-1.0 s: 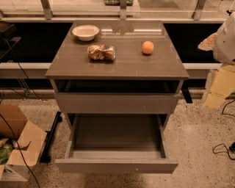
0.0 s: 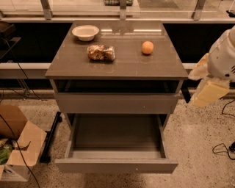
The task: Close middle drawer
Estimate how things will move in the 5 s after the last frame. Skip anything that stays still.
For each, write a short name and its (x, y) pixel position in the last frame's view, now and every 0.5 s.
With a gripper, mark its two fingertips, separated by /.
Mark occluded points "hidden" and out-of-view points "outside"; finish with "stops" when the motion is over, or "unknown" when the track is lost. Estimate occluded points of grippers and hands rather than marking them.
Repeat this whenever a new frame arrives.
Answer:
robot gripper: (189, 77)/(192, 105) (179, 101)/(180, 113) (174, 113)/(174, 123) (174, 118)/(173, 128) (167, 133)/(166, 140) (161, 144)/(161, 149) (158, 149)/(158, 155) (156, 155)/(156, 160) (155, 162)/(154, 167) (156, 167)/(155, 171) (155, 168)/(155, 172)

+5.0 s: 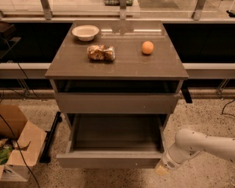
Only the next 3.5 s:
gray drawer: (117, 141) (117, 135) (117, 134) (117, 131) (117, 128) (117, 124) (117, 120) (117, 119)
robot gripper: (155, 168)/(155, 172) (153, 162)/(153, 168) (151, 160)/(150, 164) (146, 151)/(146, 154) (144, 144)/(143, 148) (143, 140)/(142, 143) (144, 138)/(143, 141) (145, 135)/(141, 145)

